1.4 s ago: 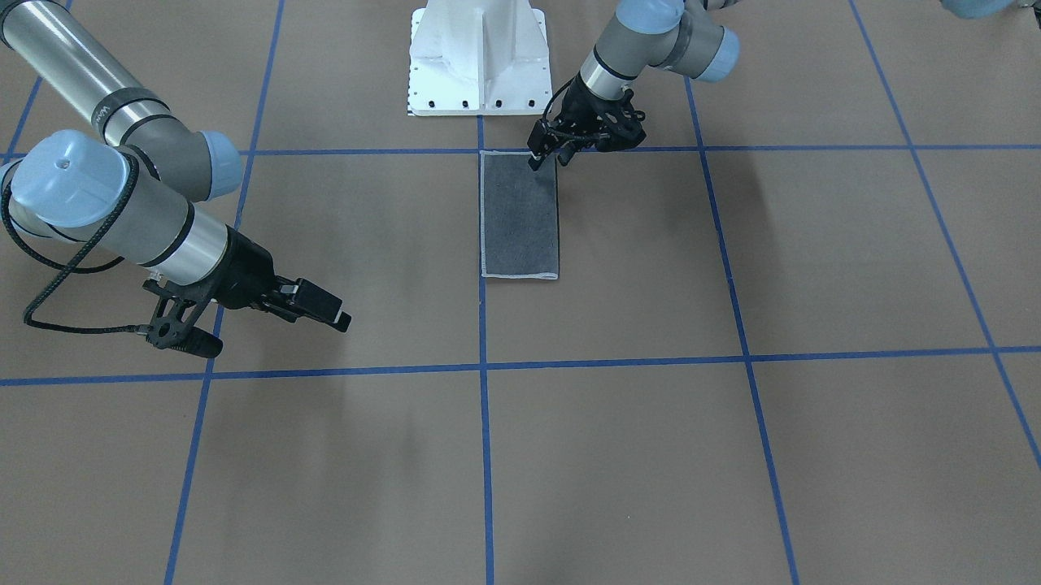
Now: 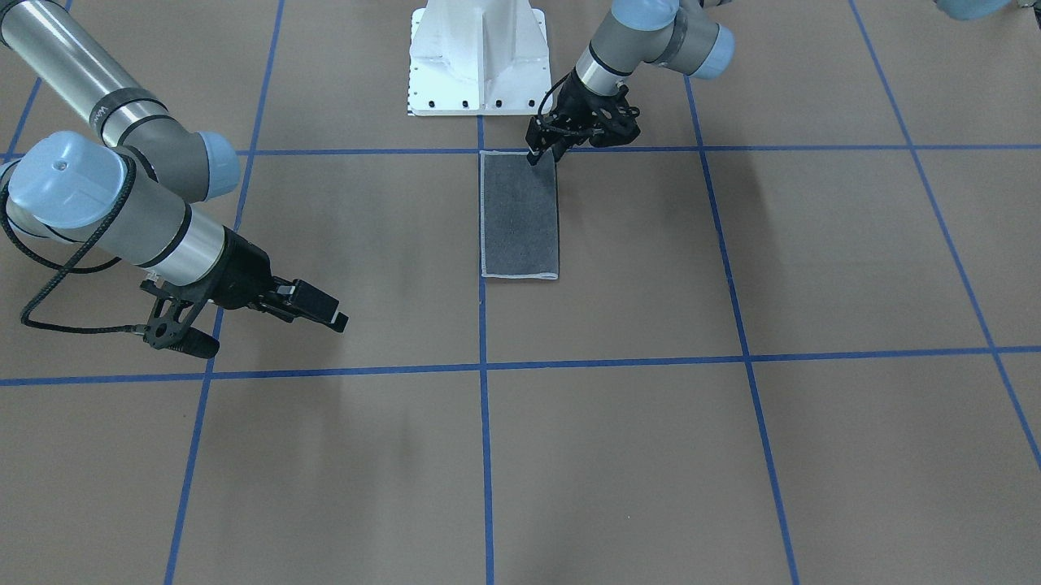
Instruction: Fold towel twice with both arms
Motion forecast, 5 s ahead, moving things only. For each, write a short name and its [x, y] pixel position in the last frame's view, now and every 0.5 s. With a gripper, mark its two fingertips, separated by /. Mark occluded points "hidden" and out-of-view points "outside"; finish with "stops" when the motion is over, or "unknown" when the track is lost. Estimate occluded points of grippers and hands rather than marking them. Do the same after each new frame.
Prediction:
grey and pink towel: [519, 216] [518, 216] [518, 215] [517, 221] [518, 241] [519, 261] [517, 274] [517, 280] [523, 283] stops
robot's left gripper: [551, 160]/[529, 163] [539, 161]/[536, 161] [524, 155]/[523, 155] [512, 165]/[512, 165] [515, 209]/[514, 210] [513, 239]/[513, 240] [504, 266]/[504, 266] [514, 288]/[514, 288] [532, 295]/[532, 295] [539, 301]/[538, 301] [543, 301]/[537, 310]

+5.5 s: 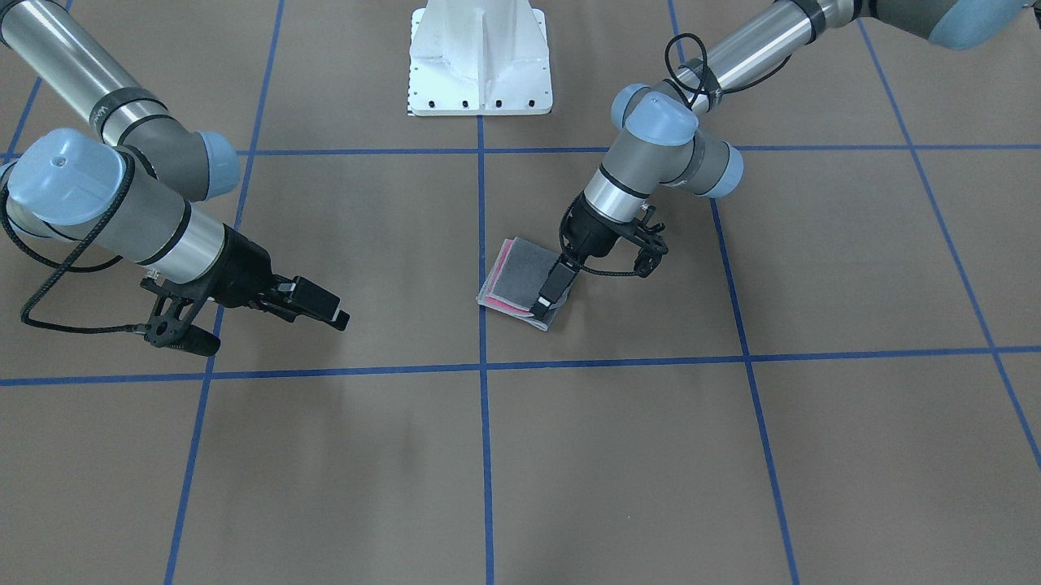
robot's left gripper: [549, 291]/[533, 315] [552, 297]/[537, 321] [540, 314]/[523, 339] [542, 331]/[526, 358] [580, 364]/[561, 396] [705, 381]/[664, 412] [879, 343]/[808, 359] outside/[962, 297] outside outside outside
robot's right gripper: [345, 324]/[298, 317] [345, 324]/[298, 317] [343, 325]/[296, 318] [341, 325]/[295, 317] [334, 327]/[286, 322] [251, 366]/[198, 360] [88, 392]/[10, 394] outside outside outside outside

